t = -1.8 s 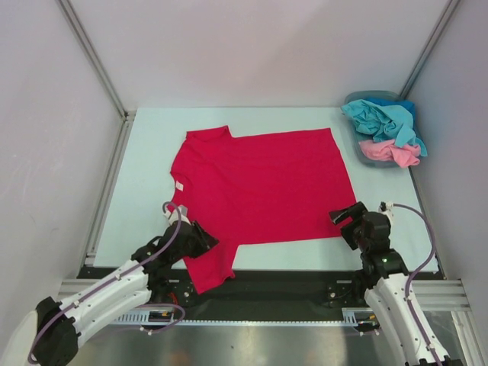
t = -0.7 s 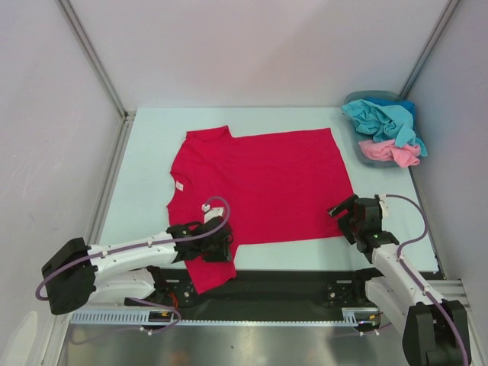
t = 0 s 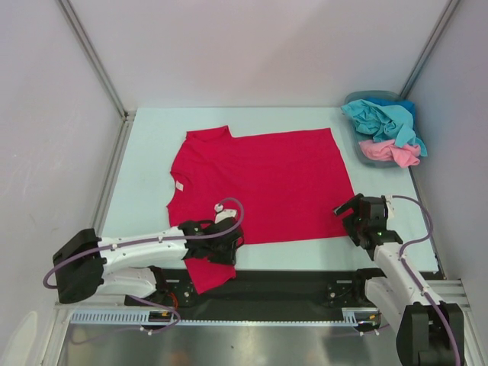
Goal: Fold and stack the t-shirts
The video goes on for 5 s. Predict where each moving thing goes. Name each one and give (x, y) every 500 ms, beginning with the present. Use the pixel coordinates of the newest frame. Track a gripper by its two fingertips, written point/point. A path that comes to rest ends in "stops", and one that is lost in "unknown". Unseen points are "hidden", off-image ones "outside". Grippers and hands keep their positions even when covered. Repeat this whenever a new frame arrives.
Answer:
robot's left gripper: (226, 260)/(234, 261) (223, 267)/(232, 269) (224, 268)/(233, 271) (227, 271)/(233, 273) (231, 271)/(231, 271) (233, 268)/(233, 268) (230, 256)/(230, 256) (221, 246)/(221, 246) (222, 245)/(222, 245) (226, 247)/(226, 247) (225, 247)/(225, 247)
robot's right gripper: (335, 210)/(348, 230) (342, 211)/(354, 232) (344, 219)/(356, 241) (344, 220)/(356, 241) (346, 214)/(356, 234) (349, 223)/(349, 223) (350, 223)/(350, 223) (351, 210)/(351, 210) (349, 205)/(359, 222) (344, 223)/(352, 241) (349, 223)/(354, 238)

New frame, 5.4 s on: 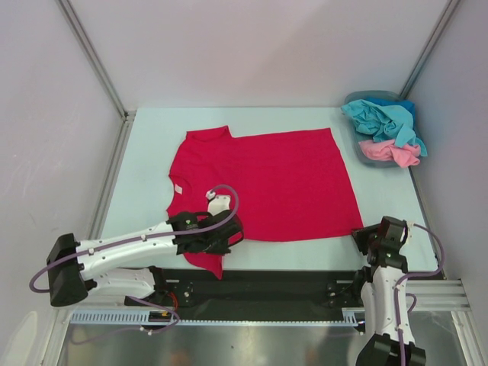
red t-shirt: (256, 190) (256, 188) (255, 185) (256, 179) stops
robot's left gripper: (224, 246)/(224, 246) (222, 245)/(222, 245) (221, 241)/(221, 241) (214, 207)/(214, 207) (206, 204)/(206, 204) (204, 200)/(204, 200) (197, 196)/(197, 196) (197, 205)/(197, 205) (198, 204)/(198, 204) (199, 199)/(199, 199) (192, 199)/(204, 198)
robot's right gripper: (353, 230)/(354, 234) (357, 226)/(357, 226) (359, 213)/(359, 213) (358, 203)/(358, 203) (354, 194)/(354, 194) (350, 189)/(350, 189) (348, 182)/(348, 182) (349, 185)/(349, 185) (348, 182)/(348, 182) (345, 181)/(345, 181) (342, 175)/(350, 187)

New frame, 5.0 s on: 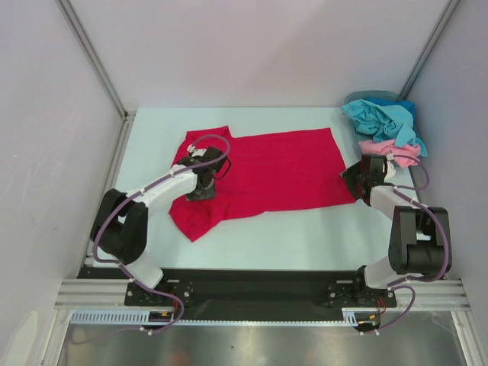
robot's left gripper: (192, 199)/(204, 198) (185, 188)/(200, 186) (184, 192)/(198, 189) (190, 212)/(204, 210) (194, 218)/(206, 216) (202, 217)/(202, 217) (193, 203)/(193, 203) (185, 204)/(185, 204) (179, 194)/(179, 194) (180, 186)/(180, 186) (178, 184)/(185, 184)
robot's right gripper: (342, 175)/(350, 187) (345, 155)/(352, 167) (341, 155)/(348, 167) (340, 158)/(347, 170) (341, 160)/(348, 172) (343, 159)/(349, 170) (342, 160)/(348, 171) (344, 163)/(350, 174) stops

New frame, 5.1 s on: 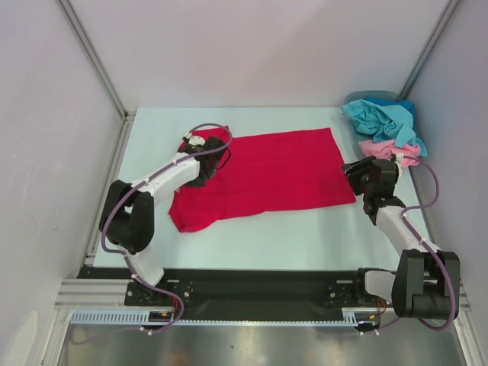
robot's left gripper: (176, 184)/(188, 184) (186, 168)/(199, 167) (199, 150)/(210, 146) (177, 145)/(188, 139) (171, 137)/(181, 131) (191, 140)/(201, 135) (195, 143)/(205, 138) (197, 143)/(206, 139) (192, 142)/(202, 138) (189, 148)/(199, 144) (188, 143)/(198, 139)
robot's right gripper: (343, 166)/(349, 176) (335, 152)/(341, 162) (312, 118)/(322, 128) (331, 139)/(341, 148) (321, 142)/(331, 150) (319, 139)/(328, 147) (338, 125)/(348, 133) (330, 126)/(340, 134) (324, 129)/(334, 136) stops

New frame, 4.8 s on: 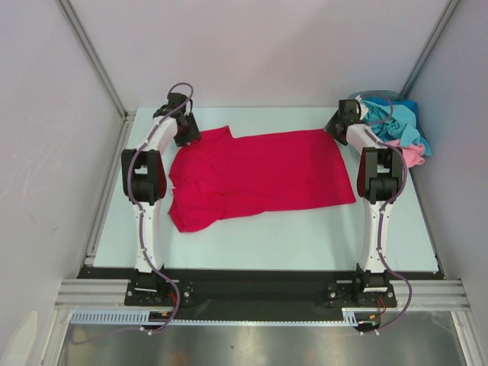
robot's left gripper: (188, 145)/(199, 141) (188, 143)/(198, 139) (186, 144)/(196, 140) (183, 140)/(194, 137) (190, 143)/(201, 140) (197, 145)/(200, 144) (196, 145)/(196, 145) (191, 133)/(191, 133) (190, 136)/(190, 136) (192, 137)/(192, 137) (188, 138)/(188, 138)
robot's right gripper: (329, 132)/(340, 140) (319, 129)/(329, 137) (319, 129)/(328, 137) (318, 133)/(327, 141) (316, 133)/(325, 141) (319, 137)/(323, 141) (323, 141)/(323, 141) (325, 142)/(325, 142) (322, 140)/(322, 140) (327, 138)/(327, 138) (332, 140)/(332, 140)

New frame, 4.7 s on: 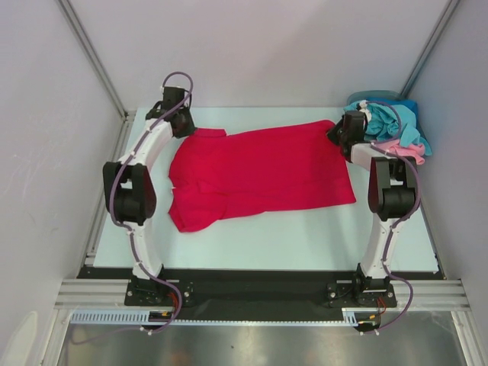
red t-shirt: (257, 173) (258, 179) (259, 185) (260, 190) (260, 192) stops
robot's left gripper: (191, 133)/(191, 133) (186, 144)/(186, 144) (185, 160)/(185, 160) (189, 173)/(189, 173) (188, 180)/(188, 180) (183, 190)/(196, 184) (192, 190)/(205, 185) (215, 199)/(228, 196) stops
robot's right gripper: (330, 132)/(330, 132) (334, 146)/(334, 146) (338, 152)/(338, 152) (338, 156)/(338, 156) (341, 164)/(341, 164) (337, 160)/(347, 173) (335, 140)/(346, 152) (332, 155)/(343, 165) (337, 161)/(337, 161) (339, 151)/(339, 151) (341, 180)/(341, 180)

